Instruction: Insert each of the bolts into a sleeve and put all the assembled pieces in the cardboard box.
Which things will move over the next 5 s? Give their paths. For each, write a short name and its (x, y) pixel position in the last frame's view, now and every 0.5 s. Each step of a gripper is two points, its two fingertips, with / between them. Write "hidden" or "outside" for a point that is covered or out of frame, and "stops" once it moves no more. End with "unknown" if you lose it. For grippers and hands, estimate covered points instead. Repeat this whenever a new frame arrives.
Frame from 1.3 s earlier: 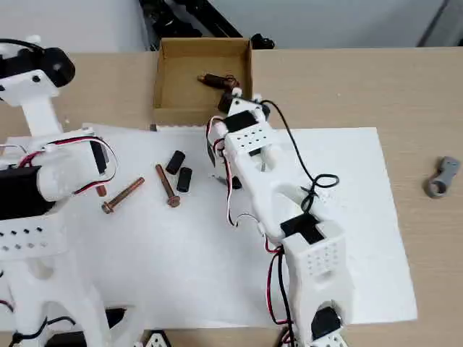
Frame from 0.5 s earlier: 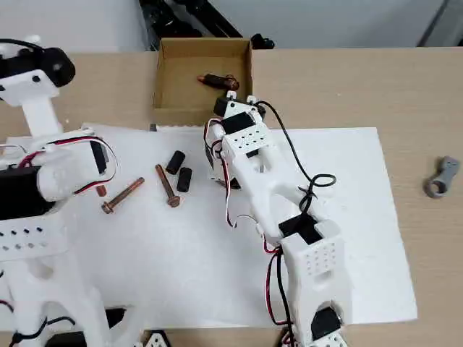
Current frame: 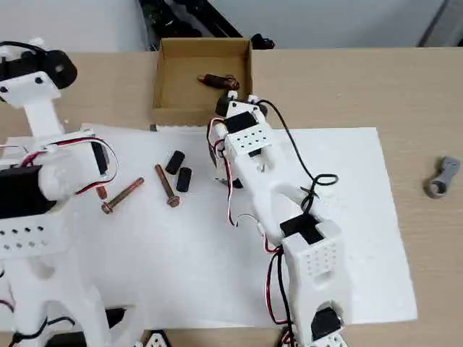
copper bolt: (94, 174) (94, 170) (94, 166) (97, 148) (113, 73) (171, 63) (215, 84) (235, 99) (240, 104) (235, 100) (239, 97)
black sleeve: (236, 181) (236, 159) (237, 136) (240, 124) (252, 156) (244, 164) (243, 160) stops
left gripper: (85, 166)/(97, 163) (84, 161)/(96, 158) (83, 157)/(96, 153) (86, 139)/(100, 135) (104, 66)/(124, 61) (162, 55)/(185, 50) (206, 77)/(232, 74) (226, 96)/(252, 94) (230, 100)/(257, 100) (225, 93)/(251, 95) (230, 88)/(254, 91)
right gripper: (223, 181)/(242, 178) (225, 162)/(244, 158) (227, 143)/(245, 139) (231, 135)/(248, 130) (242, 168)/(260, 161) (231, 170)/(253, 162) (229, 165)/(252, 158) (231, 166)/(254, 158) stops

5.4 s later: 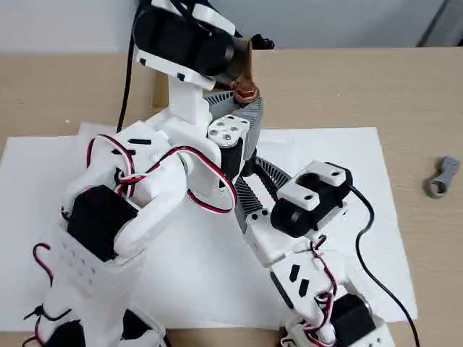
copper bolt: (245, 103) (238, 104) (242, 113) (246, 125) (246, 138) (246, 151) (236, 136) (214, 92) (220, 61) hidden hidden
black sleeve: (246, 159) (246, 159) (246, 159) (246, 159) (246, 160) (245, 161) (237, 143) (215, 98) (226, 61) (232, 61) (229, 71)
left gripper: (237, 95)/(261, 98) (229, 97)/(254, 98) (233, 106)/(257, 108) (234, 111)/(258, 115) (227, 110)/(255, 114) (221, 109)/(251, 114) (174, 96)/(203, 97) (79, 113)/(103, 113) (63, 136)/(84, 134) (70, 147)/(91, 146) (78, 161)/(99, 164)
right gripper: (234, 166)/(255, 157) (234, 166)/(255, 157) (234, 166)/(256, 157) (235, 165)/(256, 157) (234, 165)/(256, 157) (234, 164)/(255, 157) (225, 147)/(246, 140) (205, 103)/(224, 97) (215, 65)/(235, 62) (222, 61)/(241, 58) (223, 71)/(244, 65)

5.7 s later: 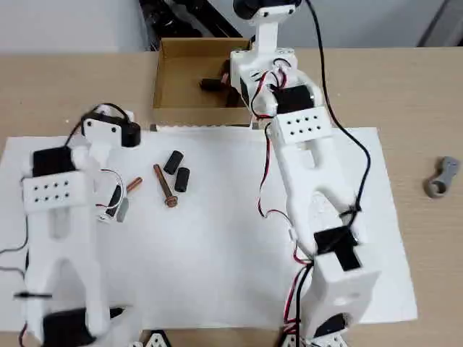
copper bolt: (121, 195) (121, 195) (121, 195) (122, 195) (121, 194) (119, 193) (122, 197) (130, 207) (139, 218) (146, 218) (150, 208)
left gripper: (105, 205)/(122, 220) (108, 196)/(120, 215) (107, 183)/(116, 202) (112, 186)/(120, 205) (113, 189)/(120, 204) (113, 192)/(118, 201) (112, 197)/(118, 207) (119, 206)/(122, 218) (125, 214)/(127, 229) (128, 214)/(132, 235) (130, 200)/(133, 226)
right gripper: (237, 68)/(255, 62) (248, 79)/(267, 73) (254, 89)/(273, 83) (237, 94)/(257, 86) (225, 98)/(245, 89) (224, 98)/(245, 89) (237, 101)/(259, 93) (267, 108)/(289, 103) (298, 116)/(319, 113) (316, 127)/(339, 126) (313, 137)/(341, 138)

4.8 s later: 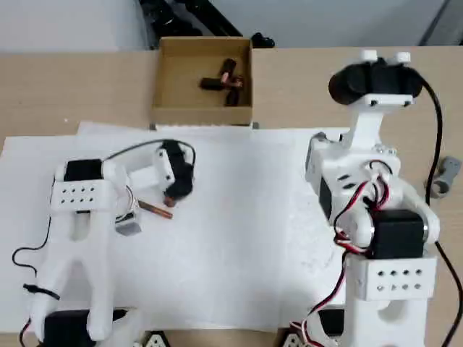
copper bolt: (150, 208) (150, 209) (149, 210) (148, 213) (146, 213) (138, 201) (103, 169) (70, 172) (63, 182) stops
black sleeve: hidden hidden (182, 179) (181, 180) (179, 182) (173, 185) (173, 185) (173, 185) hidden hidden hidden
copper bolt: (165, 186) (165, 186) (165, 186) (165, 186) (161, 187) (150, 189) (150, 189) (150, 189) (150, 189) (150, 189) (146, 187)
white paper sheet: (179, 227) (179, 227) (179, 227) (178, 227) (172, 229) (163, 232) (163, 232) (163, 232) (163, 232) (163, 232) (162, 228)
left gripper: (128, 205)/(134, 233) (134, 194)/(131, 217) (139, 193)/(130, 211) (142, 203)/(133, 219) (141, 204)/(134, 214) (138, 193)/(130, 196) (97, 170)/(110, 170) (62, 176)/(81, 175) (54, 186)/(73, 187) (54, 190)/(72, 192) (54, 190)/(72, 192)
right gripper: (315, 135)/(342, 136) (312, 140)/(339, 140) (310, 143)/(337, 143) (310, 143)/(337, 143) (309, 143)/(336, 143) (294, 146)/(320, 144) (231, 161)/(253, 150) (182, 177)/(202, 162) (159, 192)/(182, 175) (154, 197)/(179, 180) (161, 194)/(178, 181)

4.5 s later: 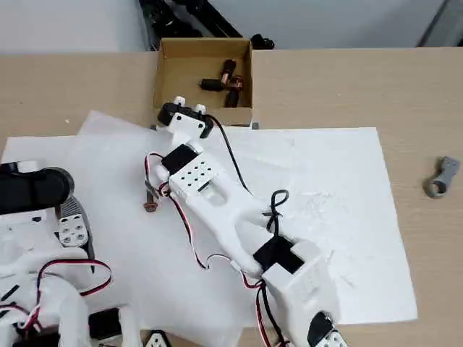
copper bolt: (63, 185) (63, 185) hidden (66, 181) (75, 157) (94, 133) (132, 127) (152, 100) (223, 77) (250, 83) (247, 81)
black sleeve: hidden hidden hidden hidden hidden (261, 167) (265, 178) (255, 154) (256, 144) stops
left gripper: (54, 190)/(72, 192) (54, 190)/(72, 192) (56, 189)/(74, 192) (56, 188)/(74, 192) (67, 162)/(84, 159) (87, 135)/(104, 127) (124, 129)/(143, 123) (146, 107)/(166, 100) (214, 85)/(236, 76) (242, 93)/(262, 87) (239, 90)/(260, 85)
right gripper: (154, 197)/(179, 180) (161, 194)/(178, 181) (164, 190)/(179, 180) (170, 189)/(184, 179) (211, 181)/(227, 174) (253, 178)/(271, 172) (256, 186)/(275, 179) (246, 160)/(265, 153) (245, 150)/(265, 142) (246, 147)/(266, 138) (246, 147)/(267, 138)

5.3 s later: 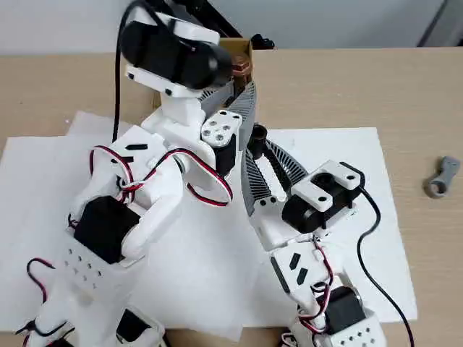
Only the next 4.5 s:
copper bolt: (241, 77) (265, 87) (250, 83) (254, 93) (254, 116) (253, 137) (250, 130) (243, 72) hidden hidden
black sleeve: (257, 142) hidden (257, 143) (259, 143) (256, 145) hidden (250, 137) (244, 78) (240, 73) (236, 68)
left gripper: (233, 84)/(254, 82) (257, 90)/(278, 93) (243, 86)/(264, 89) (248, 96)/(268, 100) (245, 112)/(267, 114) (243, 129)/(277, 133) (194, 78)/(224, 79) (115, 89)/(148, 83) (116, 110)/(148, 108) (117, 130)/(148, 132)
right gripper: (245, 147)/(266, 140) (246, 147)/(267, 140) (245, 148)/(265, 140) (246, 148)/(267, 141) (245, 149)/(266, 144) (247, 148)/(268, 142) (240, 142)/(259, 134) (234, 83)/(253, 79) (230, 78)/(250, 74) (226, 73)/(246, 70)

